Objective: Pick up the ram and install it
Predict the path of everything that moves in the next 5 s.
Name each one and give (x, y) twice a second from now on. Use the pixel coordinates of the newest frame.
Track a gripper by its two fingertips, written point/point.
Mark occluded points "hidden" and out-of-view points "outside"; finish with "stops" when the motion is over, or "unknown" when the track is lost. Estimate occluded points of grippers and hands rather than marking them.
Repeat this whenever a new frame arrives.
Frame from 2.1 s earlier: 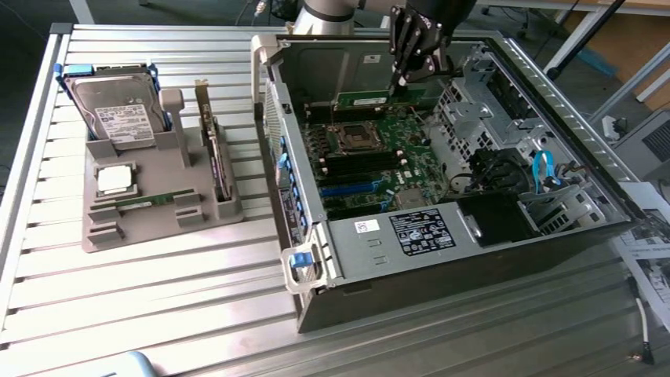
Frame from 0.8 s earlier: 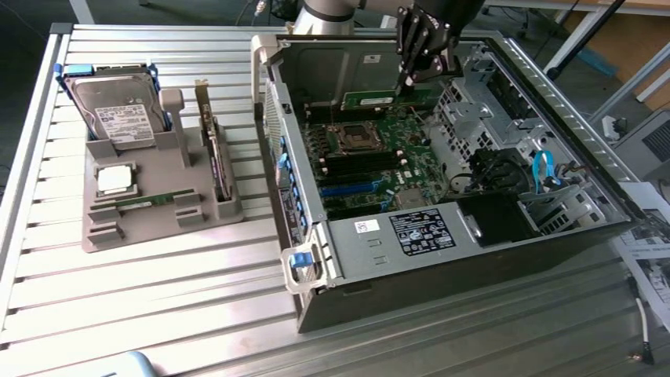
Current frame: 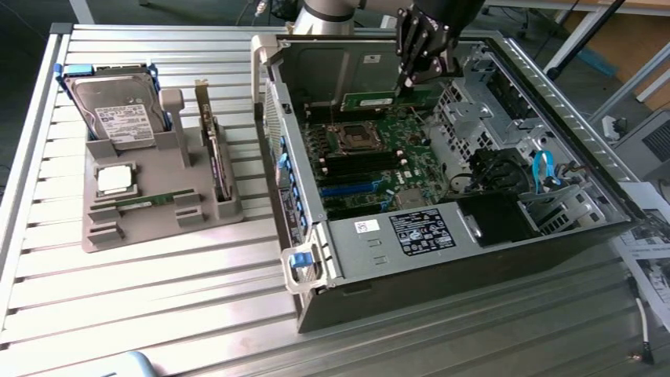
green RAM stick: (387, 99) (386, 99) (386, 99) (385, 102) (384, 104) (383, 108) (382, 111) (380, 115) (379, 117) (378, 119) (377, 122)
gripper: (402, 93)/(403, 94) (402, 94)/(403, 94) (402, 94)/(403, 95) (401, 95)/(402, 96) (400, 99)/(400, 100) (398, 102)/(399, 103) (397, 106)/(397, 107) (395, 110)/(396, 111) (394, 113)/(394, 114) (393, 116)/(393, 117) (392, 118)/(392, 119)

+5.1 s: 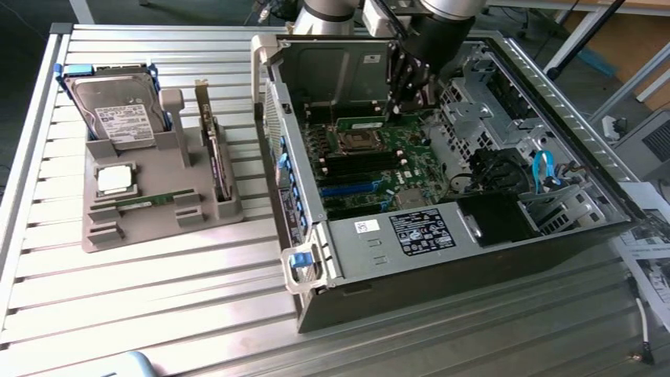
green RAM stick: (377, 123) (376, 124) (376, 126) (375, 128) (375, 130) (374, 132) (373, 134) (372, 136) (372, 138) stops
gripper: (391, 119)/(392, 120) (391, 121)/(391, 122) (390, 122)/(391, 123) (389, 124)/(390, 125) (388, 127)/(389, 128) (387, 129)/(388, 130) (386, 131)/(387, 132) (386, 133)/(386, 134) (385, 134)/(385, 135) stops

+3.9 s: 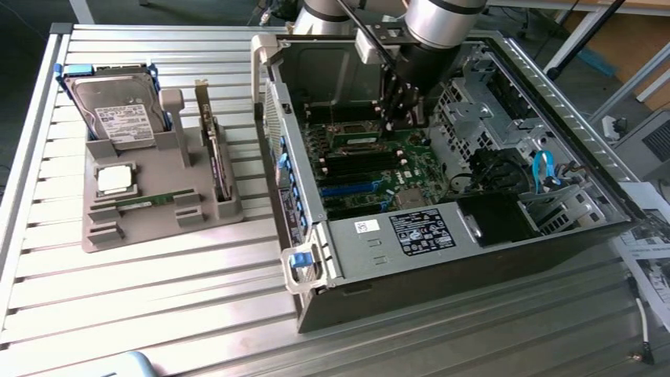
gripper: (385, 134)/(386, 135) (384, 136)/(385, 137) (384, 138)/(384, 138) (383, 139)/(383, 140) (382, 141)/(382, 142) (381, 143)/(382, 144) stops

